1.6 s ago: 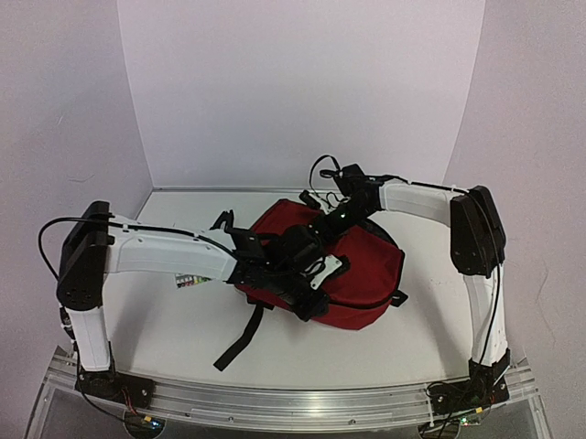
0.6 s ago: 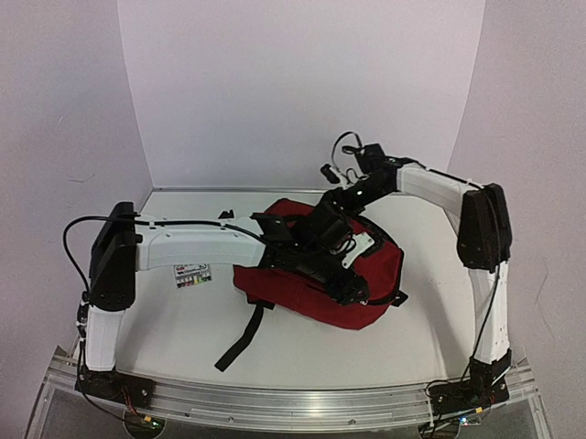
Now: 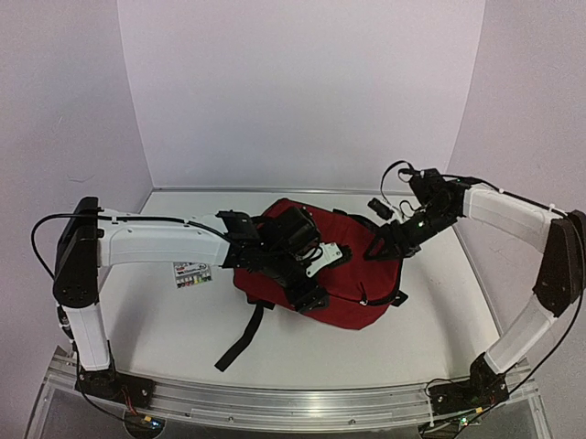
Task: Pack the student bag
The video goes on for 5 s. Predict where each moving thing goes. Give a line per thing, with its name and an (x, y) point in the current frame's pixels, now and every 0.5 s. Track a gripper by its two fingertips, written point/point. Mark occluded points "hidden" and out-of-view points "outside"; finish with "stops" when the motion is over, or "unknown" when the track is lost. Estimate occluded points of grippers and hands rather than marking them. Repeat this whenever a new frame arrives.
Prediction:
red backpack: (319, 265) (318, 265) (318, 265) (317, 264) (314, 263) (312, 264) (311, 265) (306, 271) (303, 274) (300, 275) (296, 278)
robot's left gripper: (313, 281)/(326, 305) (325, 280)/(335, 306) (335, 285)/(340, 305) (327, 299)/(327, 300) (308, 295)/(309, 297) (349, 273)/(361, 293) (359, 301)/(360, 302) (315, 310)/(315, 311) (320, 299)/(334, 319) (361, 299)/(372, 312) (353, 316)/(354, 317)
robot's right gripper: (364, 257)/(376, 258) (355, 284)/(365, 286) (358, 291)/(359, 291) (375, 277)/(375, 277) (398, 262)/(398, 262) (386, 261)/(386, 261) (390, 259)/(390, 259) (386, 259)/(386, 259) (363, 272)/(363, 272) stops

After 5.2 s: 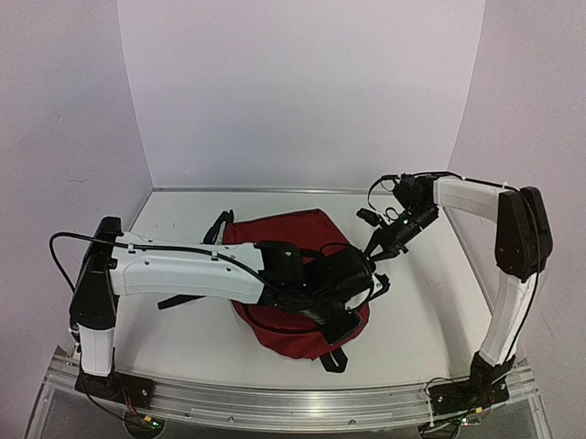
red backpack: (295, 281) (293, 284) (293, 287) (293, 287) (290, 289) (288, 291) (301, 285) (301, 285) (311, 277) (317, 268) (313, 258)
robot's left gripper: (349, 326)/(349, 327) (340, 333)/(340, 334) (340, 313)/(362, 338) (348, 290)/(372, 307) (345, 312)/(346, 313) (340, 316)/(342, 318) (279, 259)/(315, 264) (216, 293)/(252, 283) (248, 291)/(264, 284) (268, 239)/(289, 235) (243, 221)/(276, 209)
robot's right gripper: (364, 261)/(364, 261) (357, 260)/(357, 260) (356, 268)/(356, 268) (351, 267)/(351, 267) (352, 264)/(352, 264) (359, 262)/(359, 262) (377, 255)/(379, 256) (361, 221)/(374, 226) (353, 260)/(359, 264) (372, 282)/(380, 288) (367, 205)/(385, 198)

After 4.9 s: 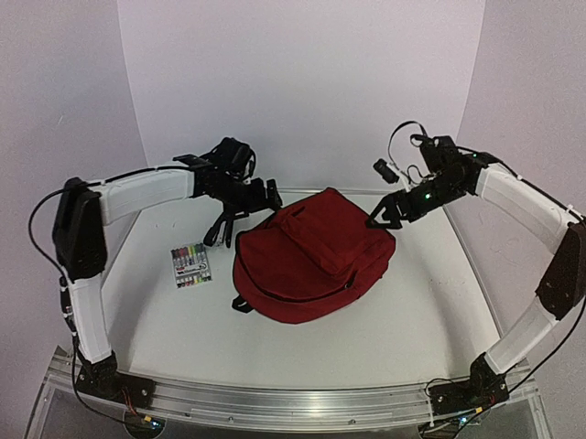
red backpack: (313, 258) (313, 258) (315, 270) (310, 272) (309, 272) (307, 274) (303, 278) stops
robot's left gripper: (249, 215)/(281, 204) (237, 281)/(271, 269) (253, 272)/(257, 270) (260, 209)/(276, 203) (219, 244)/(240, 234) (247, 262)/(254, 259) (254, 216)/(272, 211) (326, 254)/(340, 255) (334, 262)/(347, 263) (337, 267)/(342, 267) (327, 265)/(327, 265)
robot's right gripper: (366, 225)/(382, 218) (344, 203)/(363, 201) (365, 242)/(373, 243) (359, 269)/(368, 266) (346, 222)/(359, 222) (358, 267)/(365, 269) (362, 270)/(374, 274) (362, 249)/(374, 257) (355, 261)/(366, 268) (358, 265)/(364, 269) (363, 268)/(363, 268)

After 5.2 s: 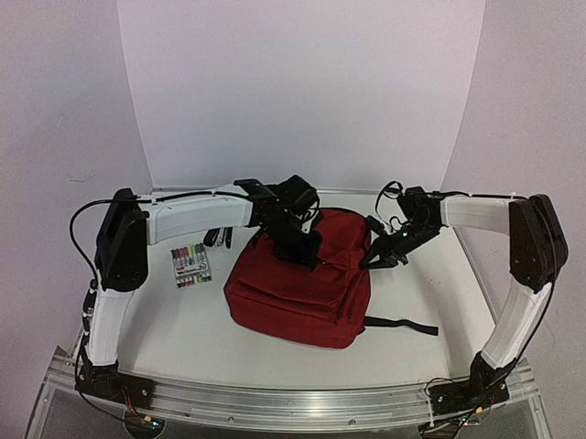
red backpack: (303, 278) (321, 277) (338, 276) (344, 277) (342, 278) (342, 278) (342, 278) (342, 278) (342, 278) (344, 280) (349, 284)
robot's left gripper: (312, 265)/(312, 265) (269, 248)/(269, 248) (277, 264)/(277, 264) (300, 260)/(300, 260) (304, 258)/(304, 258) (326, 254)/(326, 254) (331, 254)/(338, 253) (305, 239)/(317, 236) (291, 248)/(307, 245) (296, 253)/(314, 252) (301, 263)/(305, 263)
robot's right gripper: (363, 266)/(363, 266) (380, 262)/(381, 262) (392, 249)/(392, 249) (386, 247)/(392, 247) (381, 225)/(391, 221) (350, 255)/(357, 252) (348, 258)/(357, 256) (341, 258)/(351, 255) (326, 266)/(334, 262) (339, 258)/(339, 258) (391, 244)/(391, 244)

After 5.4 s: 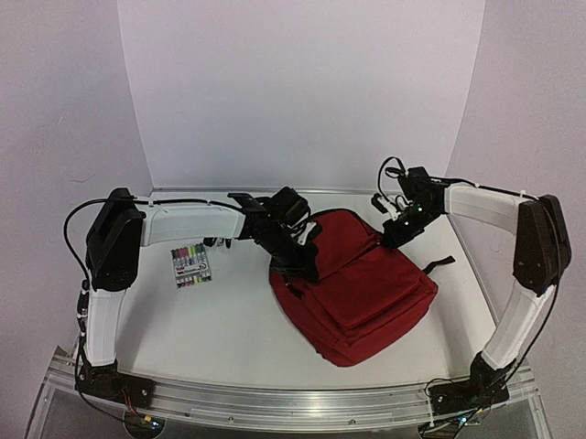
red backpack: (352, 286) (342, 285) (341, 284) (339, 279) (337, 273) stops
black stapler: (220, 230) (220, 230) (220, 230) (220, 230) (220, 230) (220, 230) (220, 230) (222, 231) (214, 209) (219, 212) (224, 214)
robot's left gripper: (316, 279)/(317, 279) (323, 273)/(334, 274) (310, 265)/(317, 265) (314, 277)/(319, 277) (250, 220)/(280, 216) (201, 221)/(232, 218) (206, 227)/(236, 227) (215, 237)/(228, 236) (207, 216)/(222, 214) (212, 217)/(227, 215) (215, 218)/(230, 217)
robot's right gripper: (385, 242)/(385, 242) (347, 221)/(358, 216) (381, 241)/(399, 235) (386, 251)/(397, 246) (377, 233)/(394, 226) (380, 214)/(400, 207) (383, 227)/(402, 220) (364, 232)/(382, 226) (323, 237)/(344, 232) (328, 250)/(345, 245) (330, 262)/(349, 255)

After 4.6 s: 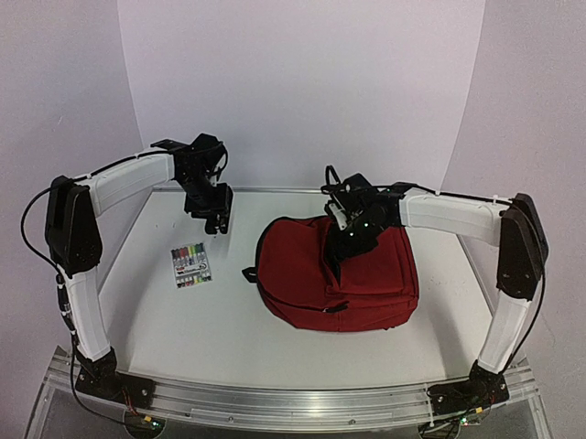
black stapler: (220, 212) (226, 214) (248, 219) (290, 249) (324, 265) (333, 251) (334, 253) stops
robot's left gripper: (211, 217)/(227, 216) (217, 219)/(233, 218) (238, 224)/(253, 223) (301, 246)/(312, 253) (314, 264)/(324, 273) (329, 251)/(341, 258) (329, 256)/(340, 262) (329, 256)/(341, 262) (329, 254)/(342, 258) (329, 247)/(349, 250) (305, 245)/(324, 246)
robot's right gripper: (329, 256)/(346, 251) (335, 260)/(346, 256) (350, 240)/(350, 240) (361, 245)/(361, 245) (362, 231)/(362, 231) (360, 236)/(364, 237) (355, 236)/(368, 240) (351, 237)/(362, 240) (354, 237)/(354, 237) (357, 237)/(357, 237) (358, 240)/(358, 240)

